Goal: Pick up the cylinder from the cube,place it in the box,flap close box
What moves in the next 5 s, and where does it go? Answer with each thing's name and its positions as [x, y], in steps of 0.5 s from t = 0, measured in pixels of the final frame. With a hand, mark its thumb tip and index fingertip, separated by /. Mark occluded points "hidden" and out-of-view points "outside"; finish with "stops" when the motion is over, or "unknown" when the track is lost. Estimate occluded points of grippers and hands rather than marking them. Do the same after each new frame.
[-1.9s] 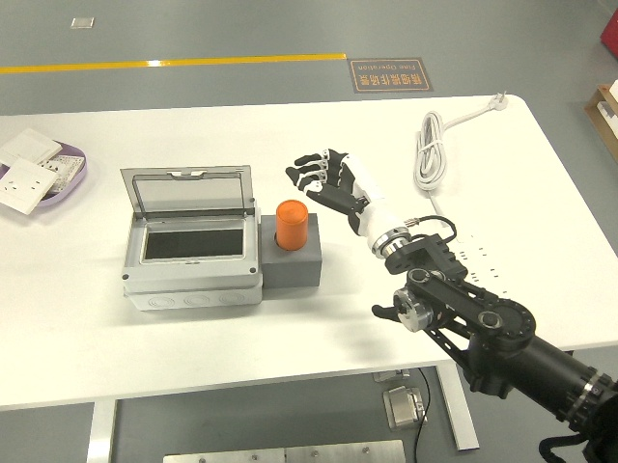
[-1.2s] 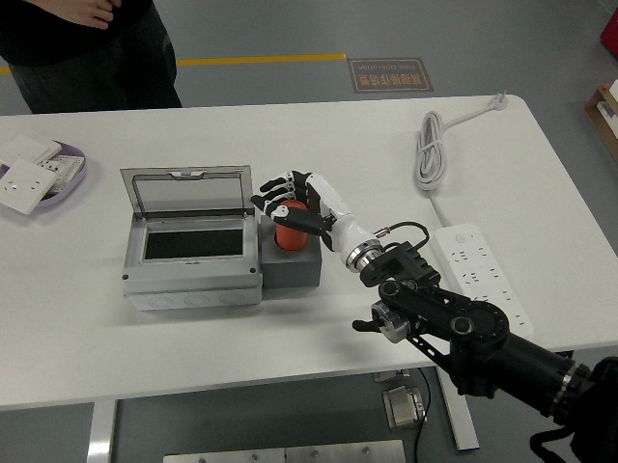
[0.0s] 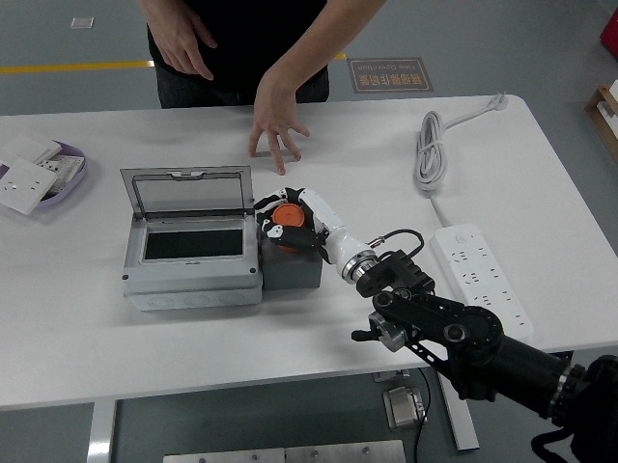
orange cylinder: [289, 228] [287, 229] [285, 230] [285, 230] [284, 230] [284, 230] [282, 230] [270, 231] [239, 227] [221, 220] [240, 213]
white and black robot hand: [259, 217]/[255, 207] [258, 218]/[253, 210] [251, 223]/[249, 209] [239, 221]/[249, 205] [238, 222]/[249, 207] [251, 222]/[248, 209] [252, 219]/[247, 209] [235, 218]/[230, 211] [200, 223]/[194, 217] [178, 225]/[171, 220] [202, 219]/[195, 215]
human hand on the left: [214, 45]/[210, 78] [146, 167]/[127, 194] [154, 174]/[127, 218] stops
human hand on the right: [252, 154]/[282, 174] [239, 129]/[262, 154] [226, 172]/[259, 201] [228, 174]/[258, 204] [229, 173]/[257, 204] [230, 172]/[258, 204] [227, 171]/[256, 204] stops

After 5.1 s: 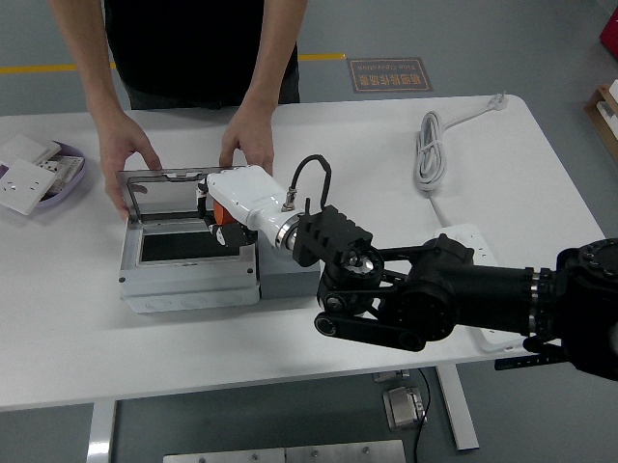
orange cylinder: [244, 211] [248, 208] [240, 208] [240, 219] [235, 228] [232, 236] [229, 238] [227, 239] [208, 241] hidden hidden
white and black robot hand: [208, 218]/[201, 214] [211, 216]/[205, 214] [203, 218]/[197, 215] [206, 223]/[200, 220] [206, 227]/[200, 225] [197, 234]/[186, 231] [185, 244]/[175, 226] [169, 265]/[167, 210] [149, 252]/[152, 197] [135, 230]/[143, 174] [154, 196]/[166, 145]

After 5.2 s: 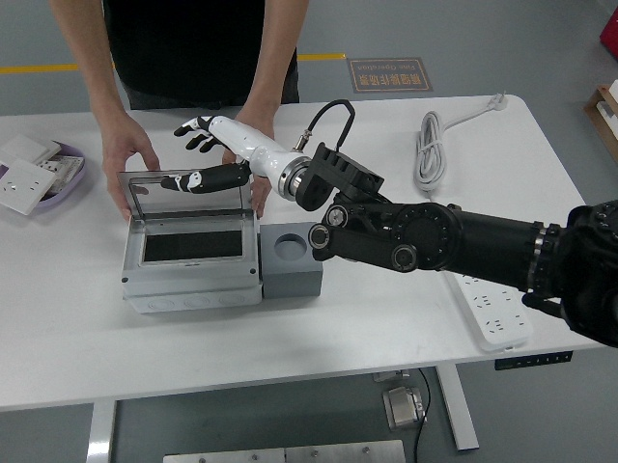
transparent hinged box lid: [187, 194] [186, 231] [188, 238] stops
white and black robot hand: [162, 182]/[176, 133] [124, 263]/[127, 205] [144, 254]/[147, 198] [197, 201]/[205, 148] [272, 196]/[288, 155] [279, 212]/[293, 167] [277, 212]/[285, 161] [286, 198]/[290, 165] [342, 159]/[345, 144] [389, 131]/[395, 143] [400, 122]/[404, 134]

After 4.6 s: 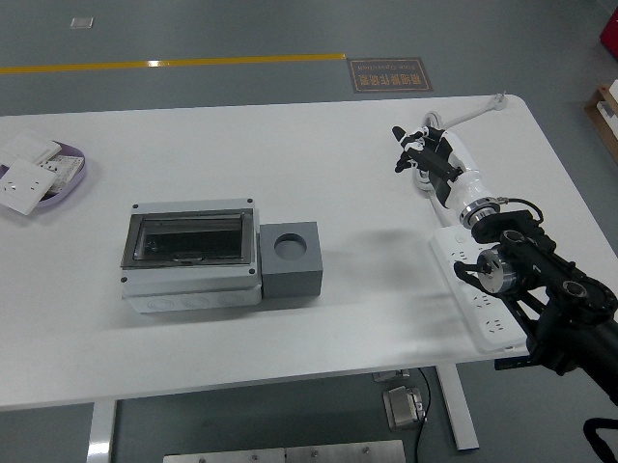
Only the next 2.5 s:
white and black robot hand: [394, 129]/[401, 142] [402, 120]/[405, 132] [407, 94]/[408, 106] [402, 74]/[401, 86] [368, 77]/[370, 78] [339, 84]/[344, 74]

